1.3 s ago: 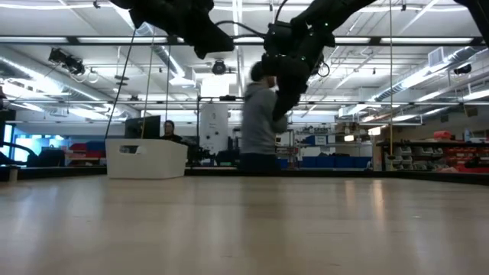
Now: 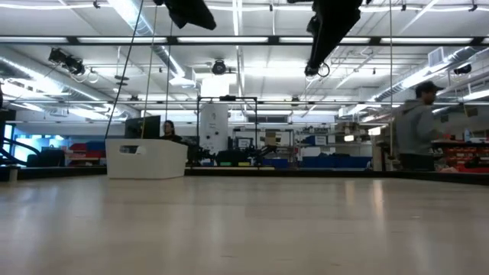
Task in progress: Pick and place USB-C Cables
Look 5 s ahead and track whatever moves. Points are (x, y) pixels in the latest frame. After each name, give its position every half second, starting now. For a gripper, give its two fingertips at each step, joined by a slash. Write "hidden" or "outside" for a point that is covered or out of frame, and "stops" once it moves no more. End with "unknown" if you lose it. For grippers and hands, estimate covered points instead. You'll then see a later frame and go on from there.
robot's left gripper: (215, 25)/(213, 19) outside outside outside (113, 10)/(113, 10) (122, 33)/(122, 33) (135, 53)/(135, 53) (134, 63)/(133, 63) (137, 81)/(136, 80) stops
robot's right gripper: (315, 66)/(311, 70) (350, 18)/(350, 18) (387, 9)/(387, 9) (399, 3)/(399, 3) (409, 28)/(409, 29) (402, 47)/(402, 47) (391, 64)/(390, 64) stops

